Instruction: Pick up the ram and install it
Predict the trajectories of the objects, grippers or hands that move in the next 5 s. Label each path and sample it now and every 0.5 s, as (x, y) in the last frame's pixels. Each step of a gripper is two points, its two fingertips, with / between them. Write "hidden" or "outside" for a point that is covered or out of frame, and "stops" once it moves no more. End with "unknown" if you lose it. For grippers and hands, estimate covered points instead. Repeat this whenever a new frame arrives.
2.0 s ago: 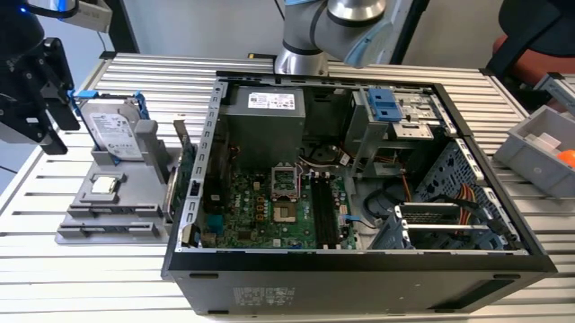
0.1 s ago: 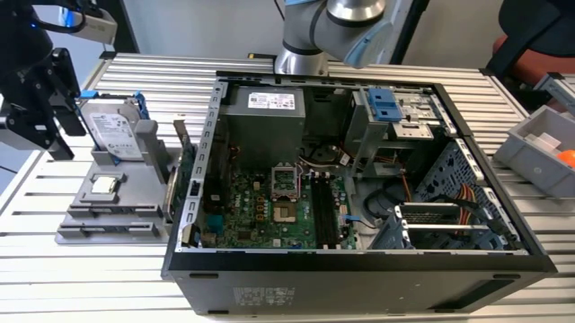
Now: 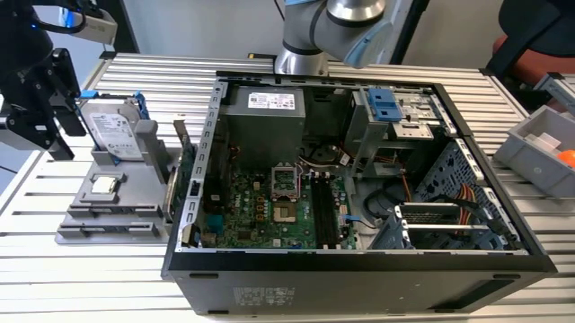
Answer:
gripper: (79, 116)/(53, 165) (80, 117)/(54, 166) (82, 119)/(56, 167) (83, 122)/(58, 170) (85, 125)/(60, 173) (87, 128)/(62, 176) (88, 130)/(63, 179) (89, 133)/(64, 182) (90, 136)/(66, 184) (91, 138)/(68, 187) (93, 140)/(69, 189)

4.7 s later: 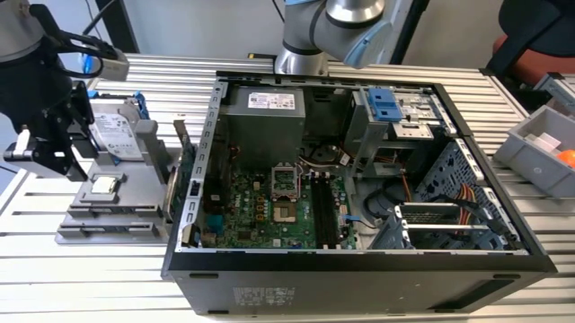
gripper: (92, 139)/(68, 187) (93, 141)/(70, 190) (94, 143)/(72, 192) (96, 146)/(73, 194) (97, 148)/(75, 195) (98, 150)/(77, 198) (99, 153)/(78, 201) (98, 158)/(77, 206) (98, 162)/(77, 212) (98, 166)/(77, 216) (99, 169)/(78, 219)

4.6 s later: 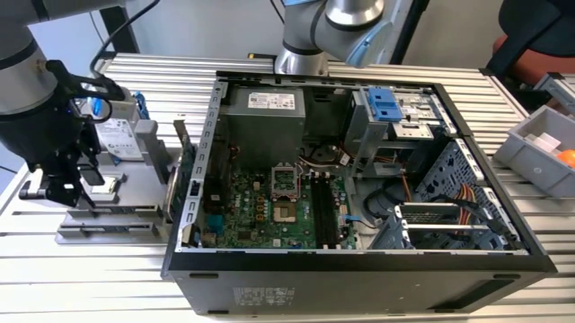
gripper: (98, 167)/(77, 217) (99, 169)/(78, 219) (99, 169)/(78, 219) (101, 172)/(80, 221) (102, 175)/(82, 224) (105, 178)/(85, 227) (106, 181)/(86, 230) (107, 183)/(88, 232) (108, 185)/(89, 234) stops

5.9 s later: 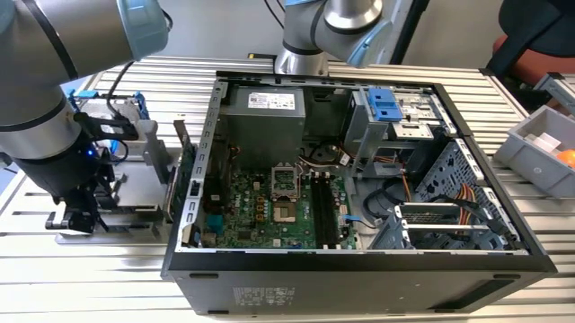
gripper: (111, 193)/(92, 241) (111, 197)/(91, 246) (112, 198)/(92, 247) (112, 199)/(92, 248) (113, 201)/(93, 249) (114, 202)/(94, 251) (114, 203)/(95, 251) (114, 203)/(95, 251) (108, 229)/(108, 229) stops

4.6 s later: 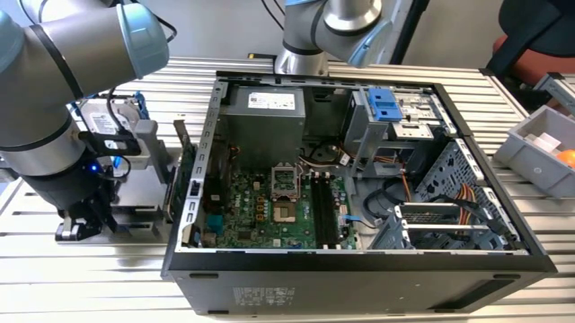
RAM stick: (108, 230) (108, 230) (107, 228) (105, 226) (102, 223) (101, 220) (99, 217) (97, 215) (95, 213) (93, 211) (91, 209)
gripper: (108, 229)/(108, 229) (108, 229)/(108, 229) (108, 229)/(108, 229) (106, 227)/(106, 227) (104, 224)/(104, 224) (102, 221)/(102, 221) (100, 219)/(100, 219) (98, 217)/(98, 217) (97, 215)/(97, 215) (95, 213)/(95, 213) (94, 211)/(94, 211)

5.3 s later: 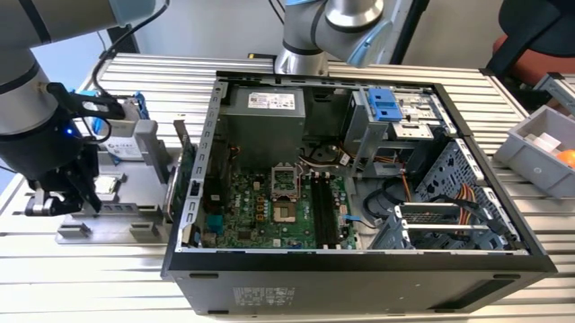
RAM stick: (90, 208) (88, 206) (86, 204) (84, 201) (83, 199) (81, 197) (80, 196) (78, 193) (76, 191) (75, 188) (73, 186)
gripper: (92, 209)/(92, 209) (90, 207)/(90, 207) (89, 204)/(89, 204) (87, 202)/(87, 202) (85, 200)/(85, 200) (84, 198)/(84, 198) (82, 196)/(82, 196) (80, 194)/(80, 194) (79, 192)/(79, 192) (77, 189)/(77, 189) (75, 187)/(75, 187)

